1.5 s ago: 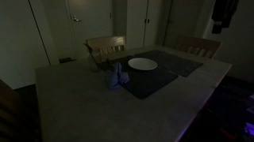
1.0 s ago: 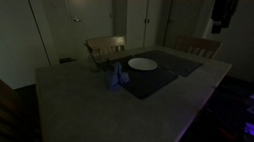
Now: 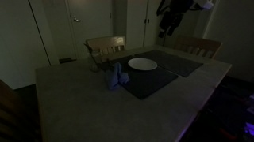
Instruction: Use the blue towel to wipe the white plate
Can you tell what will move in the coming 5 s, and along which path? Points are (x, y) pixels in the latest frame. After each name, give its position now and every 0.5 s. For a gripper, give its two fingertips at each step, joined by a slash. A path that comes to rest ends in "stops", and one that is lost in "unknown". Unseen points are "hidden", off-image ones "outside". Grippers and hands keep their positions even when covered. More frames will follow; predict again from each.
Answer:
blue towel: (117, 77) (117, 77) (117, 77) (117, 77) (117, 77) (117, 77) (117, 77) (117, 77) (116, 77) (115, 75) (113, 72)
gripper: (168, 34)/(160, 37) (141, 41)/(134, 42) (128, 49)/(120, 51) (126, 56)/(116, 60) (128, 59)/(115, 63) (128, 67)/(113, 68) (121, 71)/(105, 71) (120, 74)/(106, 74) (117, 74)/(111, 74) (111, 70)/(110, 70) (112, 65)/(111, 65)

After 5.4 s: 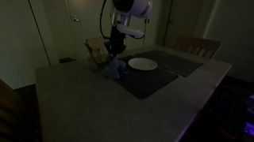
blue towel: (115, 68) (119, 62) (128, 58) (137, 54) (143, 53) (144, 54) (144, 54) (144, 55) (144, 59) (145, 61) (146, 62)
gripper: (114, 61)/(113, 61) (118, 55)/(117, 55) (126, 49)/(125, 49) (136, 44)/(135, 45) (142, 48)/(141, 48) (142, 48)/(141, 48) (142, 48)/(141, 48) (141, 48)/(141, 49) (142, 54)/(141, 54) (143, 57)/(142, 58) (144, 60)/(144, 60)

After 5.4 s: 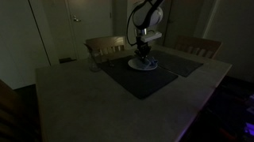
blue towel: (147, 63) (147, 63) (148, 63) (146, 64) (142, 65) (138, 64) (136, 64) (138, 64) (144, 63) (150, 64) (152, 66)
gripper: (145, 61)/(144, 61) (147, 61)/(147, 62) (146, 62)/(145, 63) (144, 63)/(143, 63) (141, 64)/(140, 64) (138, 65)/(137, 65) (136, 64)/(135, 64) (139, 62)/(138, 62) (143, 62)/(142, 62) (150, 63)/(149, 64) (151, 65)/(150, 66)

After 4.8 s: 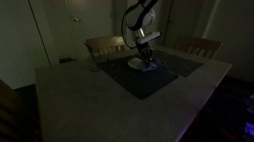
blue towel: (152, 65) (151, 67) (146, 67) (138, 65) (133, 64) (137, 63) (142, 64) (137, 65) (129, 67) (117, 72) (116, 77)
gripper: (151, 65)/(150, 65) (150, 66)/(150, 67) (148, 67)/(147, 68) (141, 67)/(140, 67) (135, 64)/(134, 64) (141, 62)/(140, 62) (147, 64)/(146, 64) (141, 66)/(140, 66) (127, 63)/(126, 63) (112, 67)/(112, 67) (112, 74)/(111, 74)

